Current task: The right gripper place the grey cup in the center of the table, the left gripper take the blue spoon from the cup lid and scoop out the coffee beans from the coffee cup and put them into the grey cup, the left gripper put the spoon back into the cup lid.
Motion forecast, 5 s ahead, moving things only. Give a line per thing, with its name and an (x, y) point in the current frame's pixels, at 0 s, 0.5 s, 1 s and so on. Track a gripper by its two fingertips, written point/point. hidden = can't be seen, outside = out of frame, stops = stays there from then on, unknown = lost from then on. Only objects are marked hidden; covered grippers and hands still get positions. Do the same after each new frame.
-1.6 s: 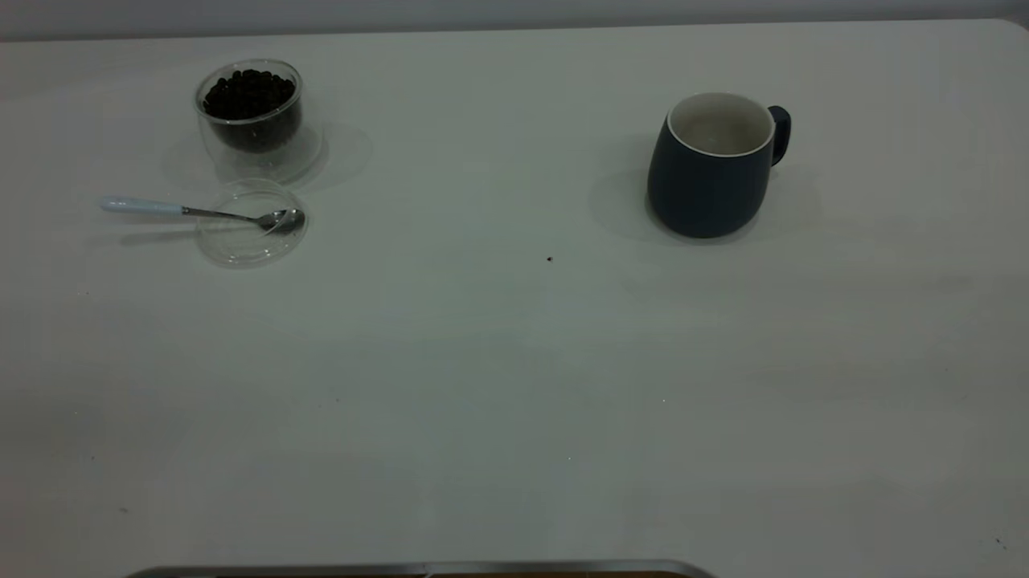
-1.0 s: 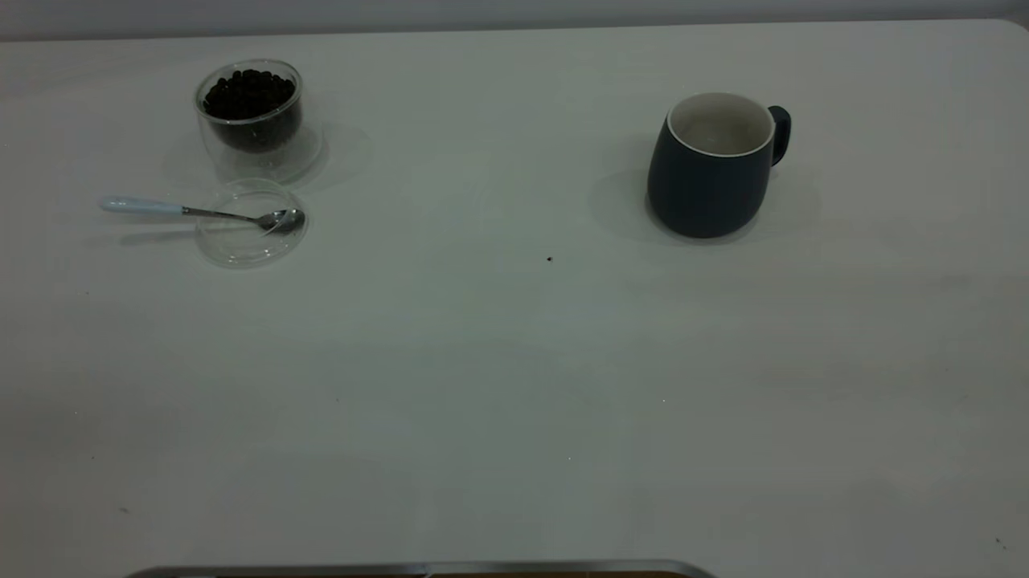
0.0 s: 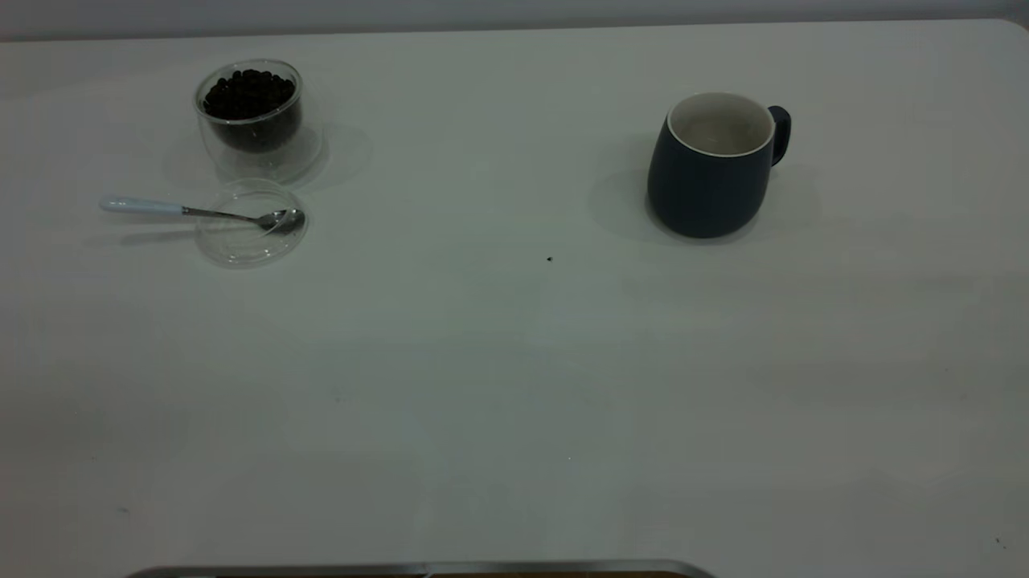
dark grey mug: (712, 164) (712, 164) (712, 164) (712, 164) (712, 164) (709, 162) (665, 164) (580, 173) (548, 177) stops
robot's right gripper: outside outside outside outside (949, 153)/(1006, 97) (799, 187)/(822, 130) (712, 202)/(723, 143) (584, 201)/(603, 142) outside outside outside

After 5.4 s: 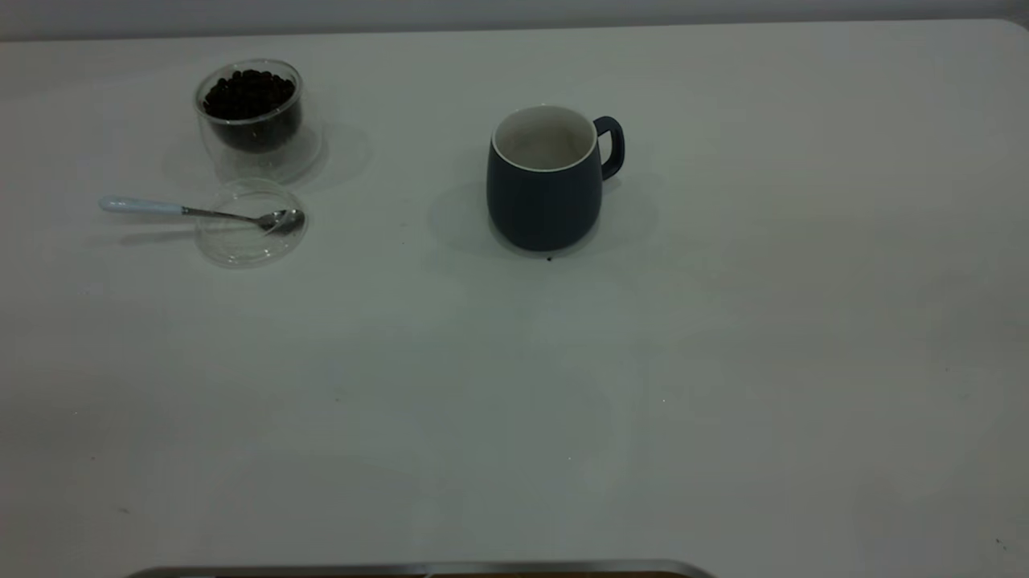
robot's left gripper: outside outside outside outside outside outside outside outside outside/(15, 20) (11, 194)/(43, 147) (68, 244)/(98, 203)

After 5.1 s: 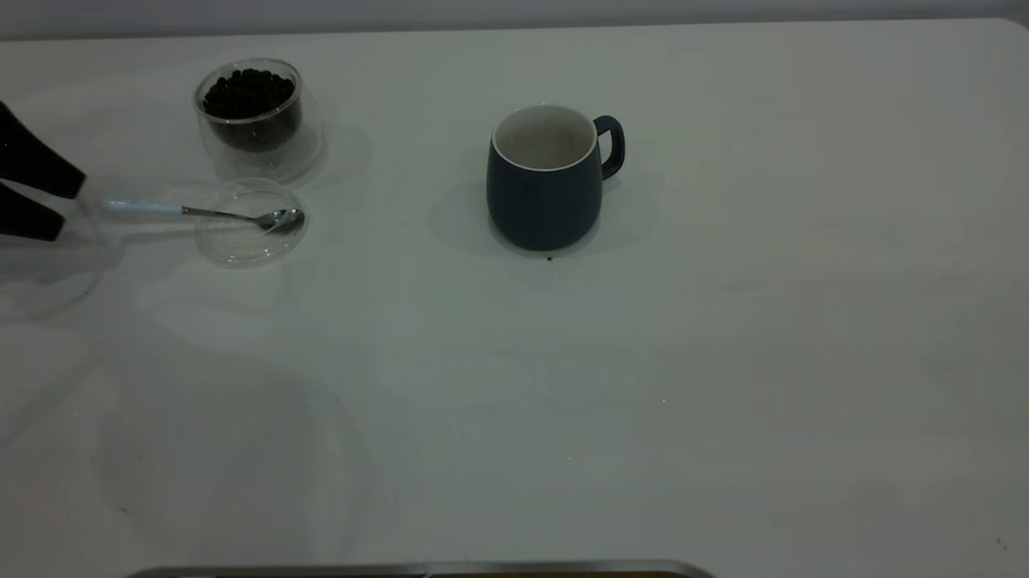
blue-handled spoon: (204, 214) (204, 214) (204, 214) (205, 211) (184, 200) (159, 146) (140, 40) (149, 54) (170, 61) (187, 66) (194, 75)
robot's left gripper: (85, 243)/(115, 203) (154, 242)/(182, 202) (181, 241)/(205, 202) (187, 231)/(198, 213) (189, 217)/(194, 208) (133, 153)/(139, 146) (114, 1)/outside (129, 36)/(135, 32) (164, 30)/(171, 27) (191, 72)/(198, 69) (196, 85)/(203, 79)

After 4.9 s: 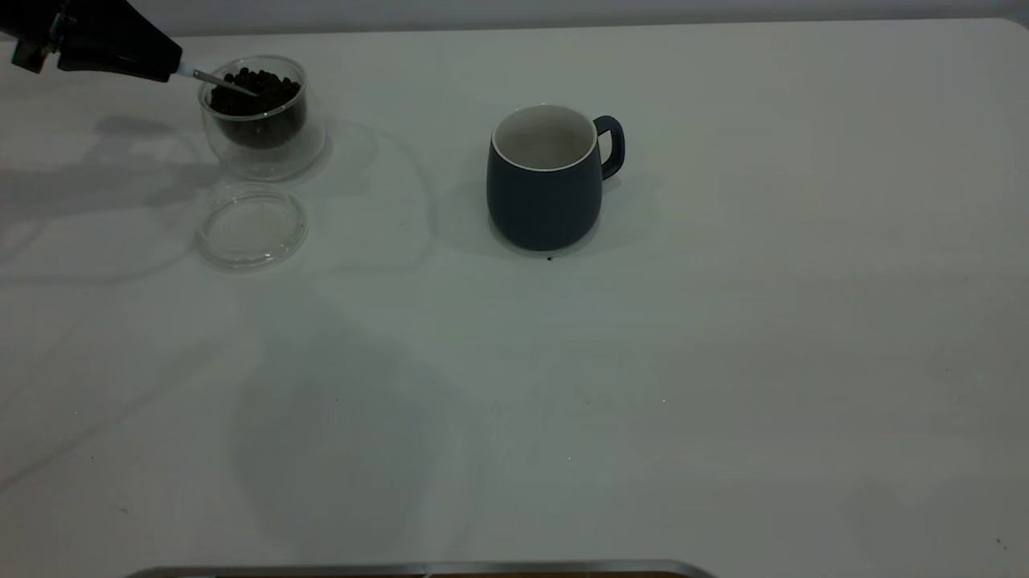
blue-handled spoon: (196, 74) (182, 82) (176, 87) (186, 77) (182, 84) (159, 80) (140, 64) (145, 44) (201, 6) (329, 12) (428, 28)
spoonful of coffee beans: (270, 96) (265, 101) (263, 101) (269, 88) (267, 95) (248, 88) (231, 66) (237, 47) (291, 16) (417, 31) (515, 54)
robot's left gripper: (198, 81)/(204, 75) (177, 85)/(183, 77) (162, 94)/(167, 85) (174, 91)/(178, 81) (177, 104)/(181, 94) (133, 103)/(135, 92) (120, 89)/(122, 78) (124, 80)/(125, 68) (179, 19)/(181, 7) (331, 30)/(335, 18) (421, 44)/(427, 33)

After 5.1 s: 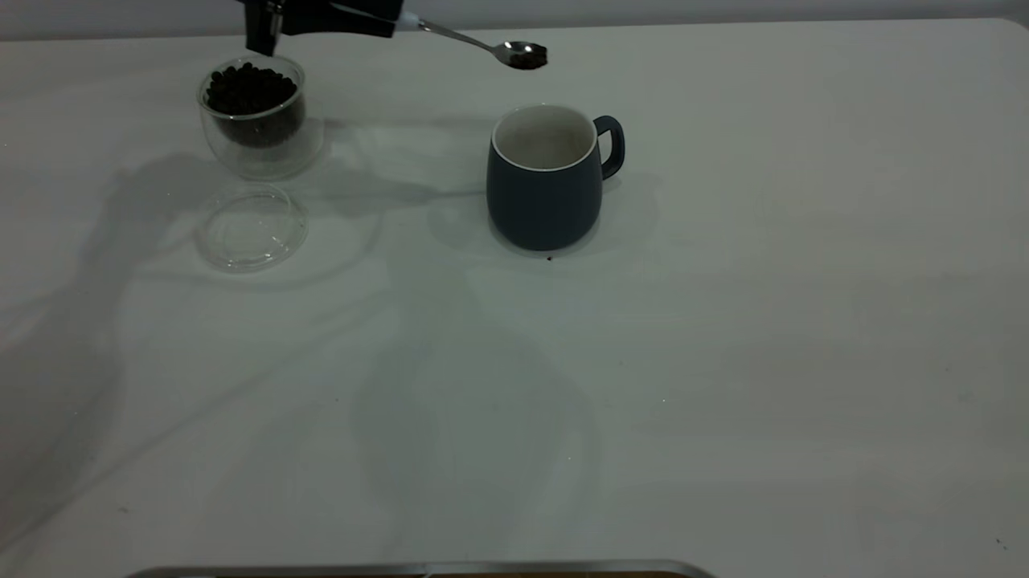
blue-handled spoon: (444, 31) (465, 64) (467, 73) (354, 24) (173, 66) (123, 155) (155, 193) (170, 201) (193, 204) (207, 211) (209, 217)
spoonful of coffee beans: (531, 58) (551, 96) (542, 138) hidden hidden hidden hidden hidden hidden hidden hidden
robot's left gripper: (430, 46)/(435, 35) (450, 81)/(455, 73) (449, 88)/(453, 88) (335, 17)/(339, 8) (123, 71)/(126, 60) (87, 178)/(91, 168) (137, 222)/(140, 213) (147, 227)/(151, 218) (174, 228)/(179, 220) (181, 234)/(193, 216) (158, 234)/(189, 208)

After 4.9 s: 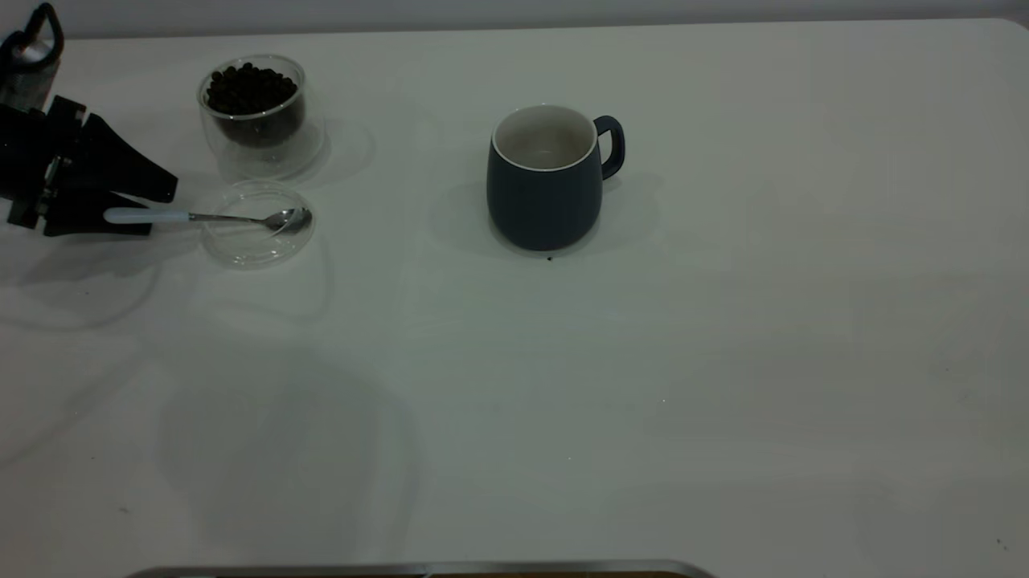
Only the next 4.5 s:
robot's left gripper: (165, 246)/(196, 214) (48, 79)/(87, 55) outside outside outside outside outside outside stops

